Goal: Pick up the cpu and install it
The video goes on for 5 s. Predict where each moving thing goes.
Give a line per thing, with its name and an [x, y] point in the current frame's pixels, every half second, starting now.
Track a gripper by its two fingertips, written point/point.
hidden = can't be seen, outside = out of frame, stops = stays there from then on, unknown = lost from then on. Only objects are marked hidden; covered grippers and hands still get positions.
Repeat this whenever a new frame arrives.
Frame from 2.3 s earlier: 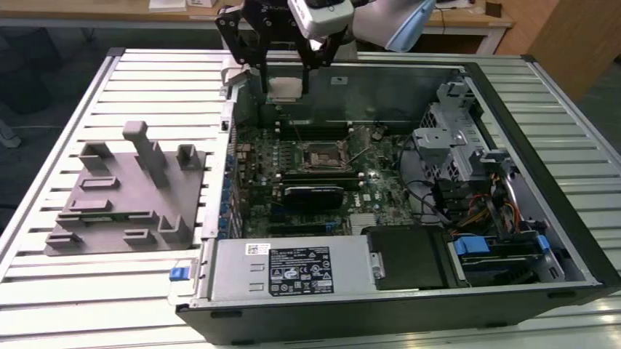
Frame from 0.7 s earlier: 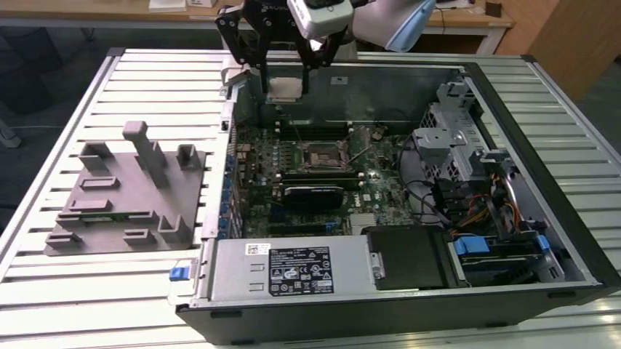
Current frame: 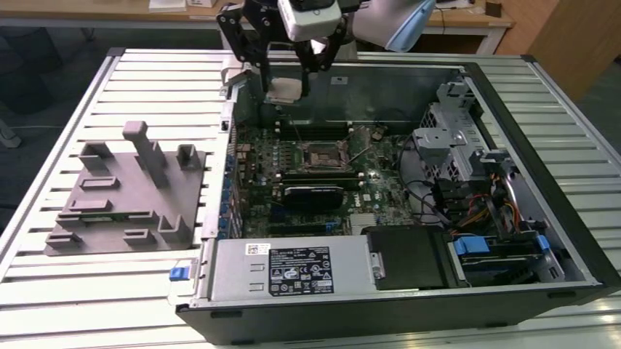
gripper: [303, 103]/[271, 99] [303, 104]/[272, 99] [303, 105]/[272, 98] [303, 106]/[273, 98] [303, 107]/[274, 98] [303, 109]/[275, 98] [302, 110]/[276, 98] [302, 111]/[276, 98] stops

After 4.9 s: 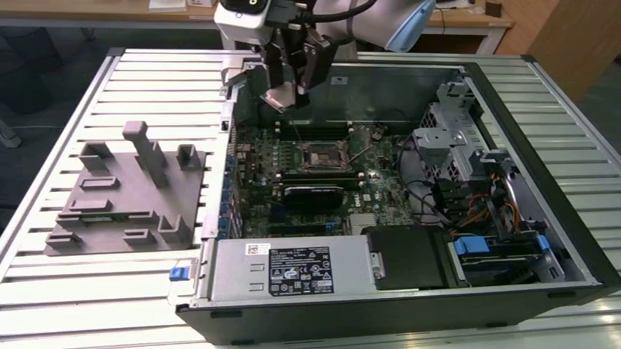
CPU with gray holder: [283, 99] [284, 100] [284, 101] [284, 102] [284, 103] [285, 105] [286, 106] [290, 106] [294, 107] [296, 109] [298, 112]
gripper: [300, 115]/[279, 99] [299, 117]/[280, 99] [297, 119]/[281, 100] [296, 121]/[283, 101] [295, 123]/[284, 103] [293, 125]/[285, 105] [291, 128]/[286, 107] [293, 129]/[289, 108] [299, 128]/[295, 107] [301, 128]/[297, 107] [303, 133]/[300, 112]

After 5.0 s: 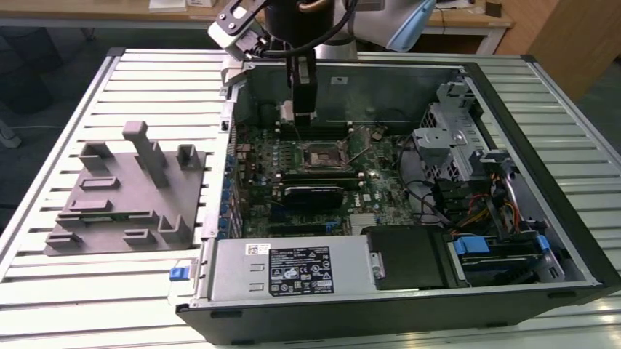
CPU with gray holder: [298, 112] [307, 114] [313, 116] [313, 121] [313, 124] [314, 124] [314, 125] [316, 127] [317, 128] [318, 130] [319, 133]
gripper: [303, 133]/[300, 112] [311, 134]/[308, 113] [315, 136]/[312, 116] [315, 140]/[312, 120] [315, 143]/[312, 122] [315, 143]/[312, 123] [316, 143]/[313, 123] [316, 142]/[313, 123] [318, 145]/[315, 126] [321, 146]/[317, 127] [322, 148]/[319, 130]

